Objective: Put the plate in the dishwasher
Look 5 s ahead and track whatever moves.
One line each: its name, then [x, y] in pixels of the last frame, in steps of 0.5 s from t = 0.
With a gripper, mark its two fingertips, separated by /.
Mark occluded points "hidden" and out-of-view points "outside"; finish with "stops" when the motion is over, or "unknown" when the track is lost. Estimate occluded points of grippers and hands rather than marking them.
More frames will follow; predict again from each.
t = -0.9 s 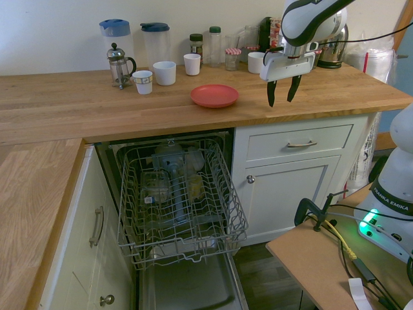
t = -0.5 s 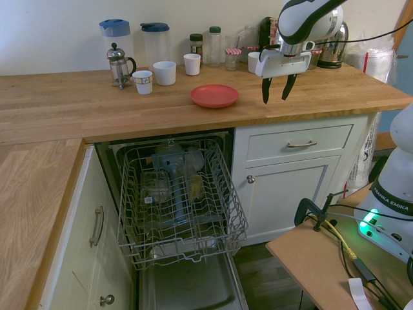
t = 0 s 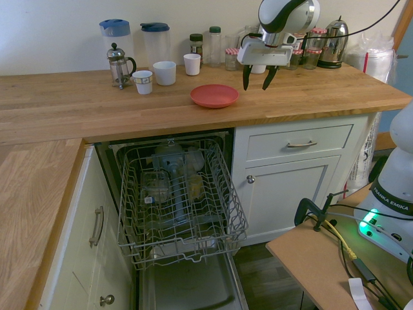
red plate: [214, 96] [214, 96] [214, 96] [214, 96] [215, 93] [217, 82] [218, 70] [206, 83] [192, 100] [181, 116] [166, 140]
robot gripper: [245, 90]/[264, 90] [228, 89]/[247, 92] [226, 91]/[243, 95] [228, 92]/[240, 96] [232, 88]/[238, 89] [234, 73]/[238, 73] [236, 58]/[239, 57] [214, 62]/[217, 61] [193, 73]/[195, 71] [180, 92]/[181, 89] [163, 126]/[163, 123]

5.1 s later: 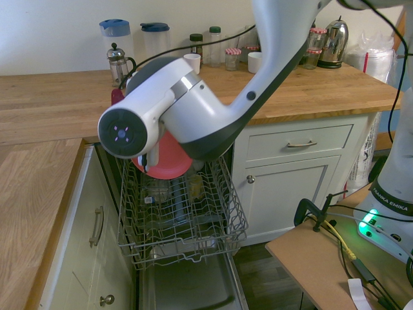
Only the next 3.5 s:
red plate: [162, 147] [157, 165] hidden hidden [159, 202] [161, 209] [163, 212] [163, 212]
robot gripper: [157, 137]/[158, 134] [150, 162]/[151, 159] [149, 181]/[150, 178] [148, 193]/[149, 190] [152, 201]/[152, 198] [152, 209]/[152, 206] [150, 218]/[151, 201] [145, 219]/[147, 196]

